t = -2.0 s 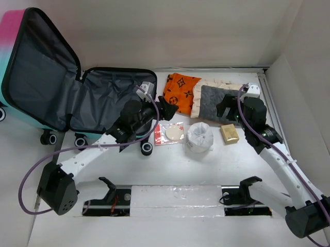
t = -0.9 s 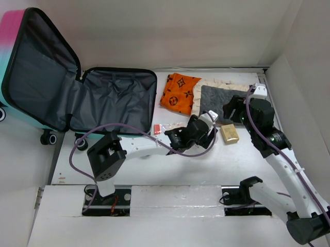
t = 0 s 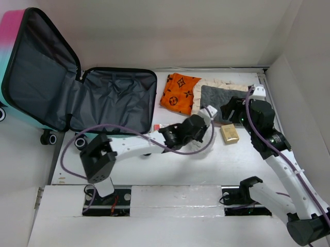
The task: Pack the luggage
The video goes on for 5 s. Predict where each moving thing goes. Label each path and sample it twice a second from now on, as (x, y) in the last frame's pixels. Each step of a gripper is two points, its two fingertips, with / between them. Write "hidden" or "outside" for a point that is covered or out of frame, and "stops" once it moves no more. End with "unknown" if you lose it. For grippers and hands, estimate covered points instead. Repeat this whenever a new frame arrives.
white drawstring pouch: (202, 140) (154, 75) (99, 112) (112, 109) (117, 108) stops
clear powder puff packet with red header: (169, 133) (169, 133) (169, 133) (167, 133) (157, 117) (142, 93) (145, 107) (146, 110) stops
small gold box: (229, 134) (229, 134) (229, 134) (229, 134) (229, 134) (229, 134) (229, 134) (229, 134) hidden hidden (216, 133)
robot's left gripper: (204, 128)/(205, 129) (150, 68)/(152, 68) (126, 104)/(145, 97) (150, 118)/(168, 118) (148, 116)/(162, 117) (139, 109)/(153, 109) (155, 109)/(170, 109) (217, 123)/(236, 130) (221, 128)/(239, 134) (206, 135)/(219, 139) (194, 138)/(211, 145)
robot's right gripper: (222, 106)/(234, 107) (219, 103)/(232, 103) (206, 118)/(216, 117) (175, 138)/(185, 137) (178, 132)/(178, 132) (156, 92)/(160, 92) (183, 104)/(194, 104) (237, 95)/(252, 101) (234, 101)/(251, 104) (225, 107)/(242, 107) (224, 108)/(240, 108)

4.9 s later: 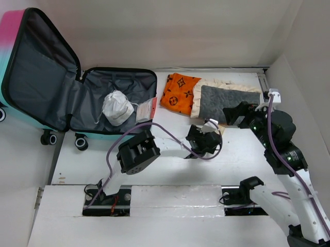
small gold box: (216, 133) hidden hidden hidden (191, 145) (190, 144) (188, 140) (187, 140) (168, 119) (140, 97) (135, 95)
robot's left gripper: (193, 138)/(210, 145) (209, 126)/(227, 134) (207, 125)/(224, 133) (186, 135)/(203, 142) (183, 125)/(203, 131) (152, 113)/(172, 111) (147, 117)/(166, 115) (145, 117)/(165, 115) (135, 109)/(152, 106) (138, 109)/(157, 105) (190, 115)/(209, 115)
robot's right gripper: (224, 108)/(240, 108) (221, 107)/(237, 107) (221, 106)/(237, 106) (219, 109)/(235, 109) (214, 121)/(229, 121) (187, 145)/(201, 140) (182, 138)/(196, 131) (180, 144)/(193, 136) (170, 124)/(175, 121) (148, 97)/(162, 91) (222, 97)/(234, 99)

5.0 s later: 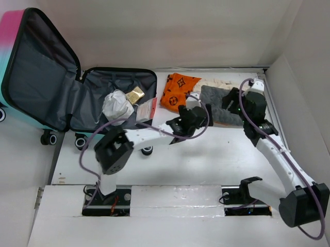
grey and cream towel: (226, 103) (226, 103) (226, 103) (223, 109) (213, 117) (207, 119) (208, 121) (209, 122) (198, 105) (156, 62) (110, 88)
orange patterned cloth: (195, 98) (195, 98) (195, 98) (194, 100) (195, 103) stops
robot's left gripper: (192, 116)/(211, 116) (193, 122)/(210, 120) (191, 123)/(208, 121) (188, 124)/(204, 121) (183, 131)/(198, 127) (182, 131)/(194, 126) (187, 124)/(196, 120) (191, 122)/(192, 121) (199, 103)/(200, 103) (144, 41)/(145, 41) (97, 97)/(98, 95)
robot's right gripper: (224, 98)/(237, 101) (255, 116)/(264, 127) (256, 120)/(256, 120) (243, 127)/(243, 127) (220, 145)/(220, 145) (208, 143)/(218, 144) (207, 145)/(217, 146) (207, 141)/(222, 141) (210, 128)/(226, 128) (213, 116)/(229, 115) (210, 115)/(226, 112)

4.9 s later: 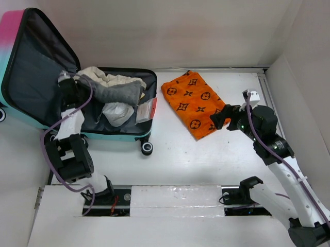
grey and cream towel: (110, 86) (110, 96) (108, 100) stops
orange patterned cloth: (195, 104) (195, 104) (195, 104) (195, 104) (195, 104) (196, 103) (192, 96) (145, 82) (123, 87) (117, 100) (116, 100)
robot's left gripper: (94, 89)/(95, 88) (100, 106)/(101, 105) (100, 106)/(111, 93) (168, 111)/(184, 107) (176, 114)/(189, 109) (182, 111)/(185, 109) (188, 90)/(190, 90) (133, 55)/(134, 55) (104, 93)/(105, 92) (92, 117)/(100, 103) (56, 120)/(65, 102)
robot's right gripper: (211, 115)/(227, 113) (202, 119)/(217, 116) (199, 118)/(214, 116) (215, 114)/(223, 114) (217, 119)/(227, 119) (213, 121)/(223, 120) (212, 121)/(222, 120) (211, 122)/(221, 120) (208, 121)/(219, 118) (194, 129)/(207, 124) (184, 135)/(189, 132)

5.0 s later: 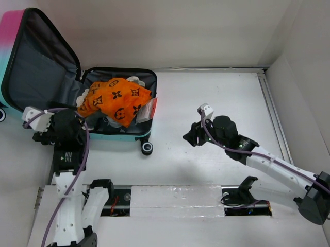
pink and teal suitcase: (73, 85) (73, 85) (73, 85) (73, 85) (73, 85) (73, 85) (73, 85) (73, 85) (73, 85) (82, 85) (108, 89)
robot's left gripper: (51, 124)/(60, 104) (34, 112)/(44, 92) (31, 109)/(43, 88) (32, 111)/(45, 90) (43, 105)/(58, 86) (53, 98)/(71, 80) (37, 128)/(52, 104) (32, 124)/(45, 105) (29, 120)/(39, 105) (24, 115)/(25, 113) (116, 98)/(118, 98)
robot's right gripper: (183, 136)/(188, 132) (180, 141)/(186, 135) (179, 141)/(186, 135) (179, 140)/(186, 135) (180, 140)/(186, 134) (179, 142)/(185, 136) stops

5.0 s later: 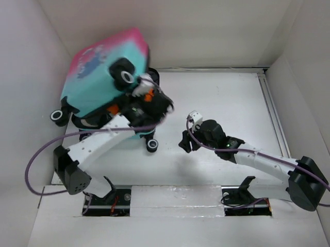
pink and teal suitcase: (110, 90) (134, 96) (149, 99) (150, 99) (161, 98) (175, 103) (179, 109) (174, 107) (170, 102) (167, 102) (166, 103)
robot's left gripper: (116, 98)/(118, 98) (147, 131)/(170, 136) (101, 82)/(108, 75) (103, 117)/(104, 115) (125, 120)/(126, 118) (157, 151)/(172, 149) (121, 95)/(133, 85) (118, 103)/(124, 97) (124, 136)/(130, 130) (136, 138)/(139, 136) (134, 141)/(141, 137)
robot's right gripper: (179, 144)/(186, 139) (189, 135)/(199, 130) (200, 110)/(200, 110) (199, 94)/(199, 94) (206, 82)/(207, 82) (212, 63)/(221, 62) (236, 87)/(239, 87) (221, 118)/(221, 118) (203, 81)/(205, 81) (202, 80)/(205, 78) (184, 150)/(188, 145)

